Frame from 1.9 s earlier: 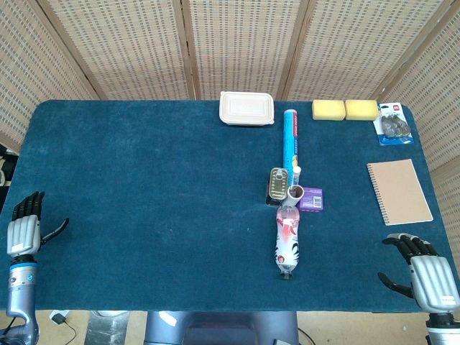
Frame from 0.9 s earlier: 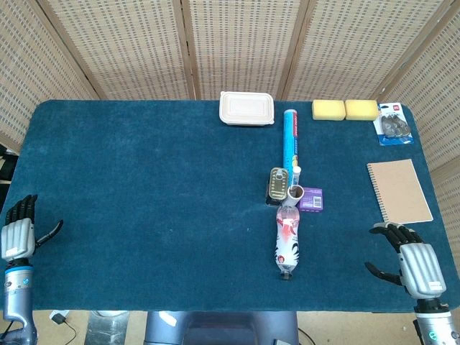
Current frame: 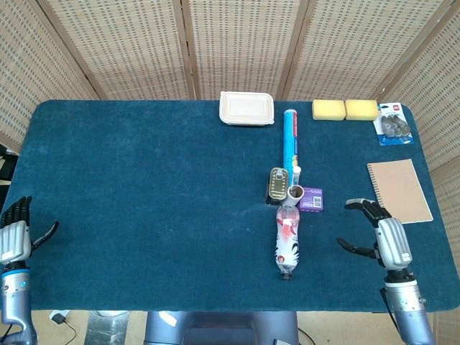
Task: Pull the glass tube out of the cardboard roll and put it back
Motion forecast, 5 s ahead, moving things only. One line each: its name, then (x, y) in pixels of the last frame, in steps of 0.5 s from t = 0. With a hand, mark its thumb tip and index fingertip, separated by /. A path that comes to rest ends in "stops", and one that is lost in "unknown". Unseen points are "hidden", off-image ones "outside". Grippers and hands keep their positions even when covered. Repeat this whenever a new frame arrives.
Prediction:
glass tube with white cap: (295, 184) (295, 184) (295, 184) (295, 184) (295, 184) (295, 184) (295, 184) (294, 186) (293, 188) (293, 191) (293, 195)
right robot hand: (338, 239)/(344, 206) (323, 221)/(332, 190) (309, 209)/(321, 179) (302, 202)/(315, 172) (295, 197)/(307, 169) (287, 198)/(300, 170) (285, 196)/(299, 172) (285, 196)/(299, 173) (284, 195)/(296, 174) (284, 194)/(291, 179) (282, 194)/(288, 183)

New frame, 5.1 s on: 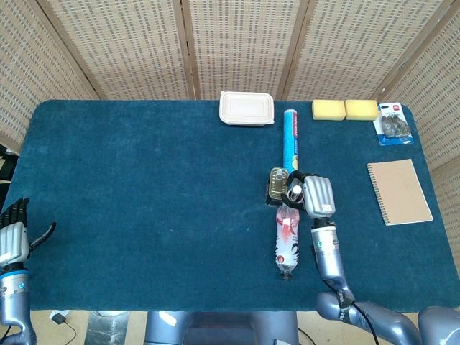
glass tube with white cap: (293, 196) (293, 196) (293, 193) (293, 188) (293, 187) (295, 185) (295, 184) (295, 182) (295, 183) (295, 188) (307, 181)
right robot hand: (282, 194)/(287, 183) (281, 192)/(287, 183) (279, 186)/(287, 181) (278, 180)/(289, 180) (277, 178)/(289, 178) (280, 174)/(292, 175) (279, 171)/(292, 172) (279, 167)/(293, 170) (278, 167)/(292, 171) (279, 170)/(292, 176) (291, 162)/(304, 170)

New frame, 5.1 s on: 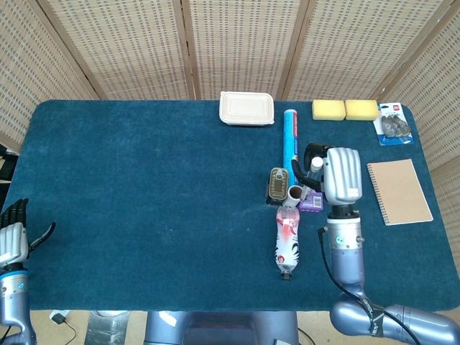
glass tube with white cap: (310, 179) (315, 181) (320, 187) (323, 184) (331, 178) (336, 177) (330, 179) (320, 178) (307, 179) (302, 177) (304, 173)
left robot hand: (54, 223)/(28, 199) (54, 223)/(27, 199) (54, 223)/(28, 199) (54, 223)/(27, 199) (54, 223)/(27, 199) (54, 223)/(28, 199) (54, 223)/(28, 199) (53, 223)/(26, 200) (50, 225)/(22, 202) (46, 227)/(17, 205) (42, 229)/(11, 208)
right robot hand: (294, 160)/(307, 168) (299, 162)/(312, 170) (303, 168)/(315, 177) (305, 166)/(317, 174) (314, 159)/(325, 167) (321, 157)/(331, 166) (314, 158)/(326, 167) (305, 156)/(318, 165) (293, 158)/(306, 166) (289, 158)/(301, 165) (291, 155)/(303, 162)

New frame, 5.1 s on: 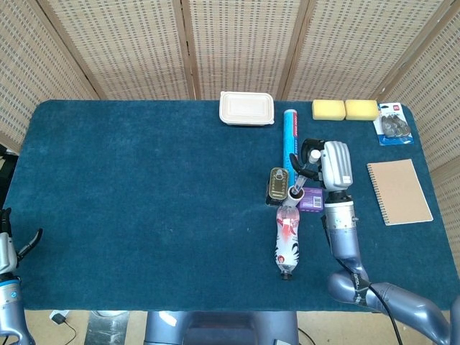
glass tube with white cap: (305, 172) (302, 175) (303, 173) (307, 171) (307, 173) (305, 176) (304, 177) (303, 180) (301, 182) stops
right robot hand: (292, 155)/(303, 161) (289, 157)/(300, 164) (289, 156)/(300, 162) (294, 154)/(305, 161) (293, 156)/(305, 163) (290, 159)/(301, 166) (290, 161)/(301, 168) (290, 164)/(301, 171) (288, 167)/(299, 173) stops

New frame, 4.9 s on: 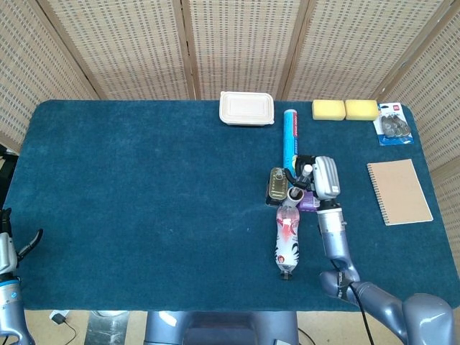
left robot hand: (41, 229)/(10, 208) (41, 229)/(10, 208) (41, 229)/(10, 208) (42, 229)/(11, 208) (42, 229)/(11, 208) (43, 229)/(12, 207) (46, 229)/(15, 206) (54, 227)/(22, 201) (69, 222)/(41, 184) (91, 237)/(73, 189) (105, 260)/(95, 207)
right robot hand: (285, 169)/(298, 175) (287, 172)/(298, 177) (285, 173)/(297, 177) (286, 175)/(296, 176) (285, 176)/(293, 174) (287, 177)/(293, 171) (293, 178)/(297, 166) (308, 178)/(311, 162) (345, 196)/(347, 177) (372, 230)/(373, 207) (392, 260)/(394, 235)

